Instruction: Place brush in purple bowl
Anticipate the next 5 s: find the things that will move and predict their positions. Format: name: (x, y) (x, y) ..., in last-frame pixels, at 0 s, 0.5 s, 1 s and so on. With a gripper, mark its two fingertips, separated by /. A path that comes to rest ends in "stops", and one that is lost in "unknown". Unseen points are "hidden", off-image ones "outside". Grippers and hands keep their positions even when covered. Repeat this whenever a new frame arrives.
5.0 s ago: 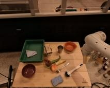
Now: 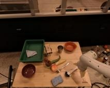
robot's right gripper: (82, 77)/(75, 65) (82, 77)/(74, 66) (81, 78)/(73, 67) (80, 78)/(71, 68) (80, 78)/(71, 68) (79, 78)/(70, 68) (79, 78)/(69, 69) (78, 78)/(69, 69) (78, 78)/(68, 70) (77, 78)/(67, 70) (78, 78)/(68, 69)

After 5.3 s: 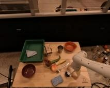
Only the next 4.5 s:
white dish brush with black bristles: (73, 71) (72, 70) (71, 70) (70, 69) (69, 69) (68, 69) (67, 68) (66, 68) (65, 68) (64, 67)
robot's right gripper: (78, 76)/(69, 68) (77, 74)/(72, 69) (76, 71)/(76, 70) (75, 70)/(75, 70) (74, 70)/(74, 70) (73, 70)/(72, 69) (73, 69)/(68, 66) (72, 68)/(68, 65) (68, 67)/(66, 65) (65, 66)/(63, 65)

